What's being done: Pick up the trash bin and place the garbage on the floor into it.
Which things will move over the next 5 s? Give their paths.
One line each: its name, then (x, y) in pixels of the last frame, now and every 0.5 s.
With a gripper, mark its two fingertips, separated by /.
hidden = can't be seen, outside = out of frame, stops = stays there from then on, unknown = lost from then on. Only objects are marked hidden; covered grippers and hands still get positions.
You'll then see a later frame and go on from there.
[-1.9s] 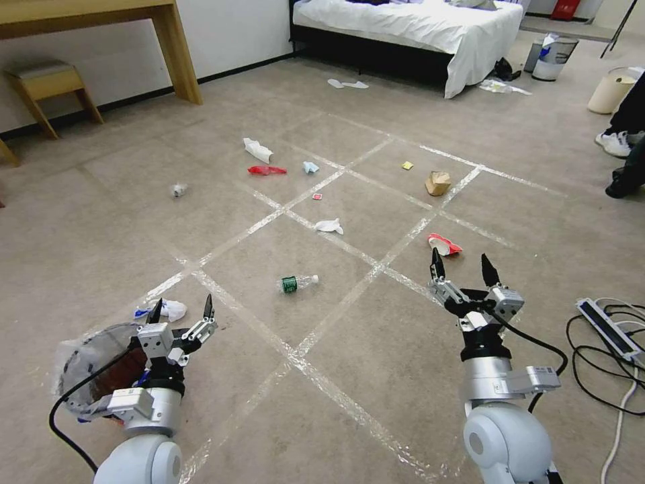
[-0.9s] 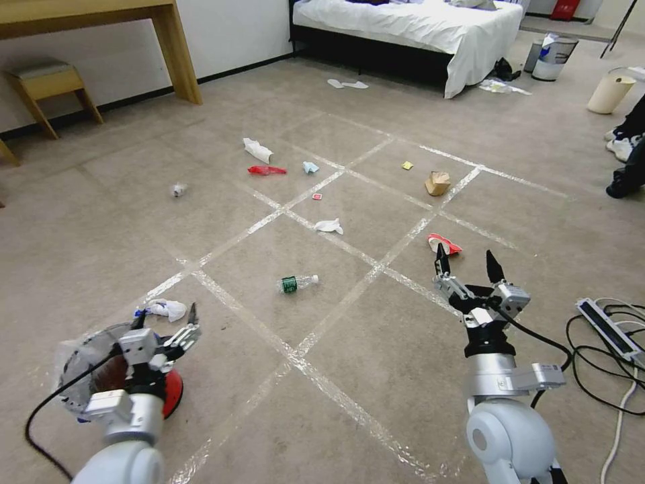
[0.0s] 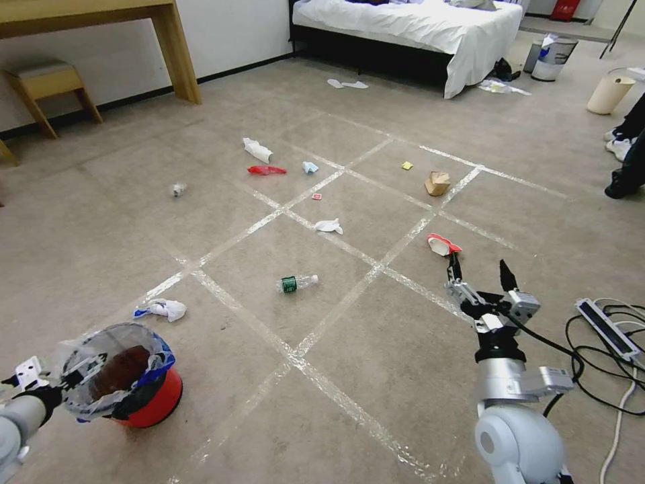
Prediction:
red trash bin with plastic liner: (121, 375) (121, 375) (121, 375) (121, 375) (121, 375) (121, 375) (121, 375) (120, 376) (143, 357) (183, 346) (202, 346)
robot's left gripper: (65, 383)/(105, 356) (37, 389)/(79, 363) (31, 398)/(72, 371) (31, 406)/(72, 379) (39, 406)/(78, 378) (51, 401)/(87, 375) (61, 392)/(82, 377) (76, 380)/(77, 380) (91, 356)/(93, 355) (134, 341)/(136, 341) (154, 335)/(155, 334)
robot's right gripper: (506, 264)/(456, 254) (507, 269)/(456, 259) (509, 273)/(457, 264) (507, 276)/(455, 267) (508, 278)/(456, 269) (506, 279)/(454, 270) (503, 280)/(452, 271) (502, 280)/(451, 271) (513, 271)/(461, 261) (515, 260)/(465, 249) (510, 260)/(461, 249)

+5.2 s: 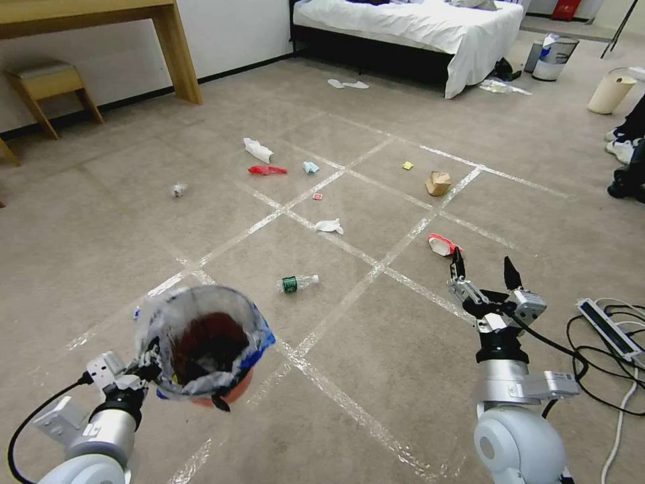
red trash bin with plastic liner: (204, 345) (201, 344) (199, 344) (198, 343) (187, 343) (185, 343) (185, 342) (187, 342) (183, 343) (182, 342) (176, 344)
clear plastic bottle with green label: (297, 283) (296, 290) (296, 296) (294, 316) (292, 342) (290, 365) (290, 377) stops
red and white paper bag: (443, 245) (446, 250) (448, 255) (455, 270) (462, 289) (468, 308) (474, 317) stops
robot's left gripper: (155, 342)/(157, 341) (157, 345)/(158, 344) (150, 342)/(151, 341) (149, 341)/(150, 340) (140, 341)/(142, 340) (137, 342)/(139, 341) (137, 340)/(139, 339) (139, 340)/(141, 339) (135, 341)/(136, 339) (136, 339)/(138, 338) (126, 346)/(127, 345)
robot's right gripper: (508, 261)/(459, 250) (516, 258)/(464, 249) (512, 258)/(459, 251) (510, 259)/(458, 251) (509, 258)/(457, 251) (508, 258)/(457, 251) (504, 258)/(454, 250) (503, 256)/(453, 248) (493, 256)/(444, 248) (423, 257)/(380, 258) (328, 289)/(305, 318)

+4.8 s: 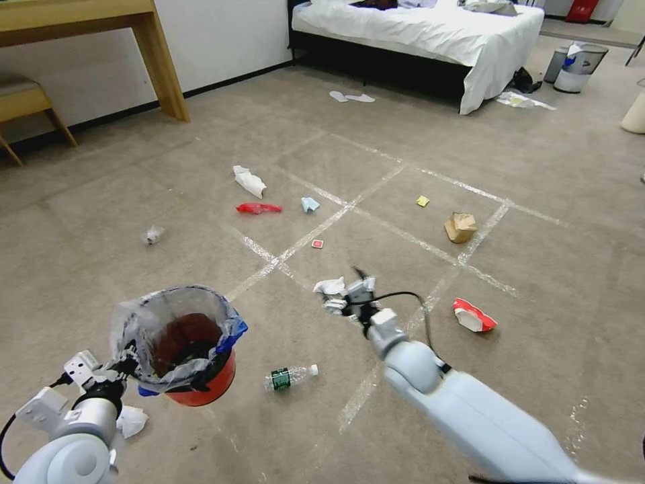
red trash bin with plastic liner: (179, 344) (171, 344) (159, 346) (158, 347) (152, 349) (144, 352) (143, 352) (147, 351) (152, 348) (154, 345) (154, 343)
clear plastic bottle with green label: (290, 377) (290, 377) (290, 377) (290, 377) (290, 377) (290, 377) hidden hidden (228, 238) (163, 249) (121, 285)
robot's left gripper: (132, 344)/(133, 343) (123, 347)/(124, 346) (111, 351)/(113, 350) (112, 353)/(113, 352) (91, 361)/(93, 360) (93, 360)/(95, 359) (93, 360)/(94, 359) (98, 360)/(99, 359) (101, 355)/(102, 354) (107, 351)/(108, 350) (105, 349)/(106, 348)
robot's right gripper: (357, 267)/(323, 286) (310, 311)/(295, 345) (292, 328)/(281, 362) (294, 342)/(291, 379) (301, 357)/(299, 392) (292, 362)/(288, 397) (287, 370)/(283, 398) (293, 377)/(291, 388) (266, 280)/(262, 285) (150, 231)/(141, 237) (129, 295)/(122, 302)

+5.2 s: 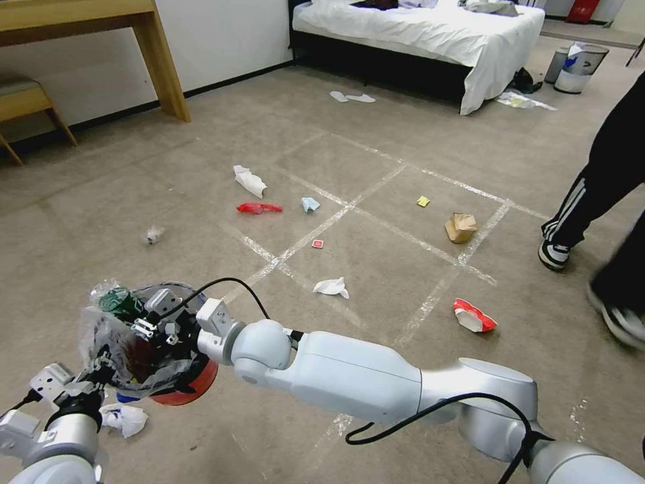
clear plastic bottle with green label: (121, 305) (173, 353) hidden hidden hidden hidden hidden hidden hidden hidden hidden
red and white paper bag: (474, 317) (474, 317) (474, 317) (474, 317) (474, 317) (474, 317) (474, 317) hidden (489, 352) (492, 361) (498, 375)
robot's right gripper: (132, 302)/(120, 313) (156, 286)/(123, 320) (158, 287)/(118, 328) (160, 287)/(119, 328) (168, 243)/(117, 275) (351, 159)/(304, 170) (490, 214)/(434, 219) (487, 240)/(431, 244) (481, 242)/(426, 246) (476, 246)/(421, 251) (468, 248)/(414, 254)

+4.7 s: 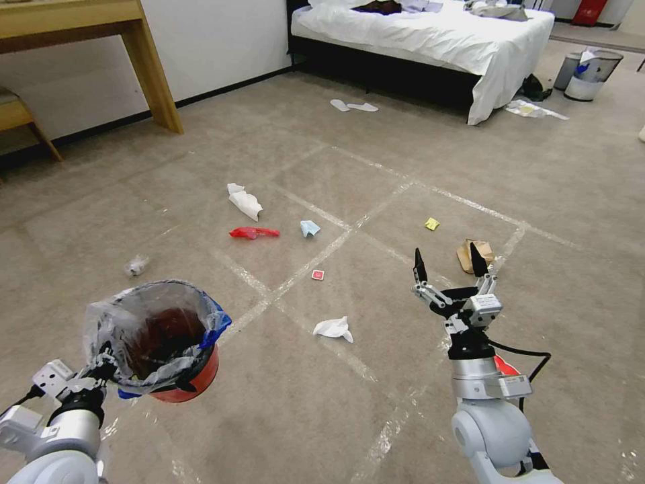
red trash bin with plastic liner: (157, 340) (158, 340) (161, 341) (163, 343) (166, 344) (167, 346) (167, 347) (163, 349) (164, 352) (165, 352) (173, 340)
red and white paper bag: (495, 367) (501, 380) (504, 390) (508, 399) (511, 406) (511, 406) (511, 406) (511, 406) (522, 409) (516, 386) (400, 295)
robot's left gripper: (107, 346)/(109, 344) (108, 345)/(109, 344) (107, 347)/(109, 345) (110, 348)/(111, 346) (119, 349)/(120, 348) (120, 351)/(121, 350) (121, 353)/(122, 352) (114, 356)/(115, 354) (117, 357)/(118, 356) (117, 359)/(118, 357) (123, 345)/(124, 344)
robot's right gripper: (473, 247)/(419, 252) (468, 247)/(414, 253) (465, 247)/(412, 253) (476, 251)/(422, 258) (552, 295)/(503, 309) (568, 384)/(536, 407) (540, 402)/(509, 420) (508, 393)/(482, 405) (509, 396)/(500, 400) (510, 386)/(510, 386) (393, 248)/(393, 248)

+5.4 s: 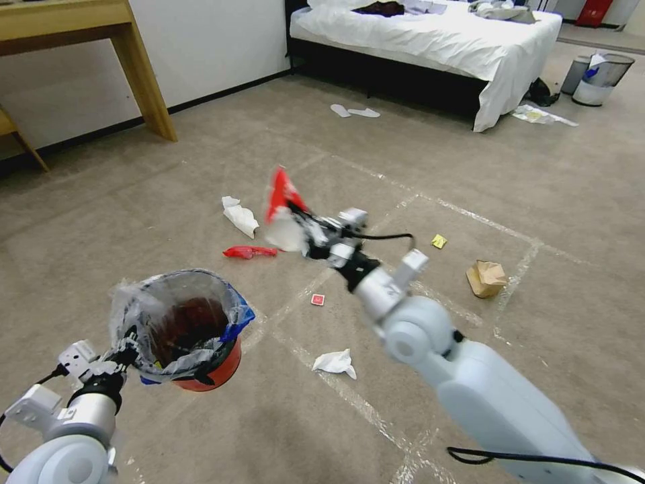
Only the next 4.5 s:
red and white paper bag: (286, 211) (183, 251) (175, 277) (178, 294) (175, 335) (176, 345) (173, 346) (171, 347) stops
robot's left gripper: (134, 330)/(136, 329) (136, 326)/(137, 325) (134, 326)/(135, 325) (132, 326)/(133, 325) (131, 328)/(132, 327) (131, 329)/(132, 328) (125, 330)/(127, 329) (121, 331)/(122, 330) (121, 332)/(123, 331) (117, 336)/(118, 334)
robot's right gripper: (281, 199)/(281, 200) (186, 244)/(186, 244) (173, 274)/(173, 274) (177, 290)/(177, 290) (189, 290)/(171, 309) (200, 270)/(162, 307) (250, 194)/(206, 211) (364, 168)/(326, 175) (416, 271)/(380, 267) (386, 344)/(352, 336)

